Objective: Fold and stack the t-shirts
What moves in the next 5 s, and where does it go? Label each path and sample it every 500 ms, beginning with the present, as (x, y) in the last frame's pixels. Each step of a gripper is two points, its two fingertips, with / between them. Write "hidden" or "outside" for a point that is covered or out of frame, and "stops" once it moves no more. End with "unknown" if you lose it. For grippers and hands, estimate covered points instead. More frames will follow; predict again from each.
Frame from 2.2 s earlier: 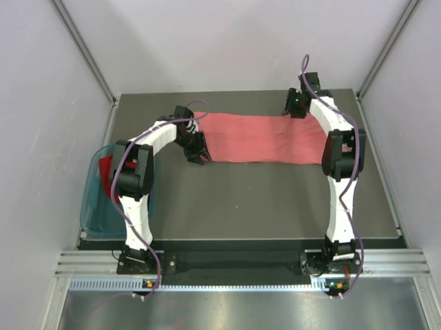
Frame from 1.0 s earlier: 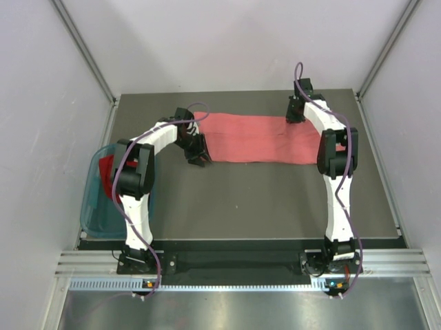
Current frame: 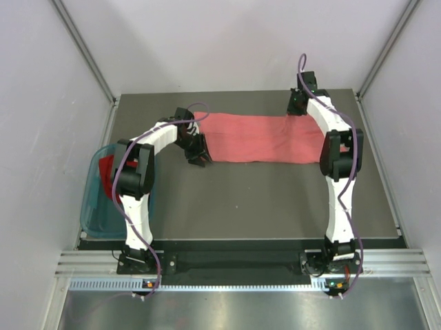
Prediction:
robot's right gripper: (289, 114)/(289, 114) (284, 115)/(284, 115) (282, 125)/(283, 125) (284, 122)/(285, 123) (288, 118)/(293, 120) (322, 126)/(325, 128) (319, 122)/(323, 125) (322, 111)/(327, 114) (319, 120)/(322, 121) stops

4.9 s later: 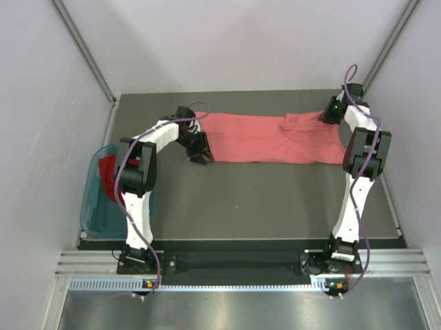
salmon pink t-shirt: (269, 138) (269, 138) (269, 138) (269, 138) (269, 138) (269, 138) (269, 138) (269, 138) (269, 138) (271, 144) (269, 156)
robot's left gripper: (207, 164)/(214, 160) (207, 164)/(214, 160) (208, 164)/(214, 160) (207, 165)/(214, 162) (202, 161)/(211, 157) (186, 157)/(200, 151) (184, 160)/(199, 154) (187, 162)/(199, 155) (195, 159)/(195, 159) (204, 183)/(204, 183) (235, 220)/(237, 219)
robot's right gripper: (318, 119)/(320, 121) (320, 117)/(321, 118) (321, 117)/(321, 117) (324, 113)/(324, 113) (326, 111)/(332, 115) (339, 129)/(352, 139) (324, 164)/(333, 177) (329, 159)/(336, 172) (335, 158)/(336, 161) (341, 143)/(342, 144) (328, 124)/(329, 125)

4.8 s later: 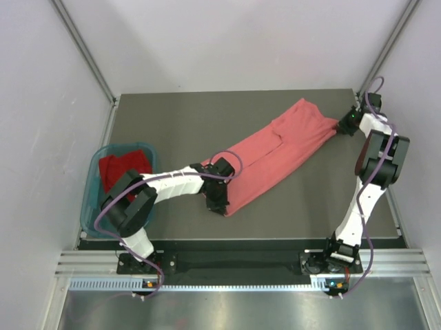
salmon pink t-shirt: (270, 155) (268, 159) (267, 160) (268, 160) (264, 164) (258, 169) (257, 171) (257, 171) (257, 170) (260, 166) (269, 158)
robot's left gripper: (225, 214)/(225, 214) (241, 204)/(255, 205) (201, 169)/(214, 169) (195, 190)/(204, 190) (200, 192)/(200, 192) (194, 209)/(197, 208) (195, 180)/(213, 176) (218, 145)/(234, 142) (219, 147)/(235, 145) (219, 150)/(234, 148) (213, 157)/(229, 155)
robot's right gripper: (335, 129)/(335, 130) (329, 122)/(330, 122) (328, 119)/(336, 126) (345, 132)/(355, 141) (331, 133)/(341, 142) (315, 126)/(326, 134) (314, 123)/(325, 131) (323, 118)/(334, 126) (319, 119)/(326, 125) (320, 113)/(320, 113) (321, 98)/(324, 104)

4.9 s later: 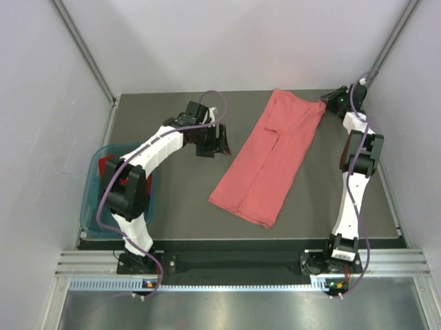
robot's left gripper: (215, 156)/(230, 154) (207, 166)/(222, 162) (205, 188)/(220, 184) (205, 194)/(216, 192) (203, 202)/(214, 199) (206, 201)/(216, 197) (208, 200)/(217, 197) (210, 199)/(216, 197) (213, 200)/(213, 200) (207, 205)/(207, 205) (231, 153)/(231, 153)
robot's right gripper: (321, 98)/(323, 102) (338, 106)/(351, 118) (289, 166)/(303, 174) (273, 211)/(281, 217) (269, 219)/(278, 226) (268, 218)/(275, 225) (266, 219)/(272, 225) (267, 221)/(272, 225) (270, 225)/(270, 225) (270, 231)/(271, 231) (280, 188)/(280, 188)

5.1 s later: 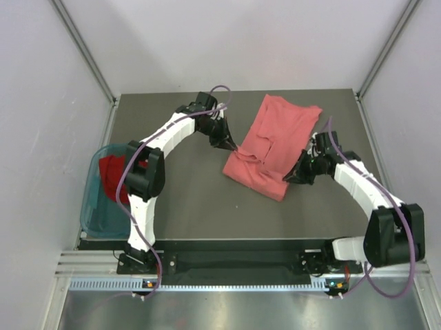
salmon pink t-shirt: (274, 147) (275, 145) (276, 143) (276, 143) (276, 142) (276, 141) (276, 141) (276, 141) (276, 141) (274, 143) (265, 150)
robot's left gripper: (237, 150)/(237, 150) (251, 139)/(251, 139) (253, 137)/(253, 137) (252, 137)/(252, 137) (250, 132)/(250, 132) (249, 134)/(250, 133) (226, 139)/(240, 131) (218, 166)/(233, 161) (221, 170)/(235, 165) (226, 169)/(237, 164) (236, 166)/(236, 166)
robot's right gripper: (285, 180)/(285, 180) (297, 167)/(297, 168) (296, 161)/(296, 161) (299, 161)/(299, 162) (301, 157)/(301, 157) (302, 156)/(302, 157) (307, 152)/(319, 162) (284, 187)/(295, 197) (283, 181)/(292, 190) (281, 182)/(289, 190) (283, 185)/(285, 187)

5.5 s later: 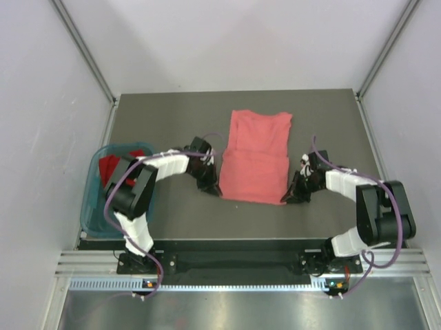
salmon pink t-shirt: (256, 157) (252, 170) stops
robot's left gripper: (221, 195)/(221, 195) (212, 212)/(222, 210) (219, 178)/(223, 177) (228, 173)/(229, 173) (220, 173)/(223, 172) (221, 203)/(222, 202) (213, 220)/(213, 220) (213, 207)/(225, 208) (204, 197)/(216, 201) (208, 206)/(221, 208) (209, 207)/(218, 200)
robot's right gripper: (283, 201)/(284, 201) (289, 214)/(296, 217) (281, 182)/(286, 183) (269, 174)/(271, 175) (278, 166)/(281, 168) (268, 200)/(272, 202) (278, 212)/(282, 213) (275, 205)/(286, 203) (259, 211)/(274, 199) (261, 204)/(285, 199) (276, 210)/(287, 221)

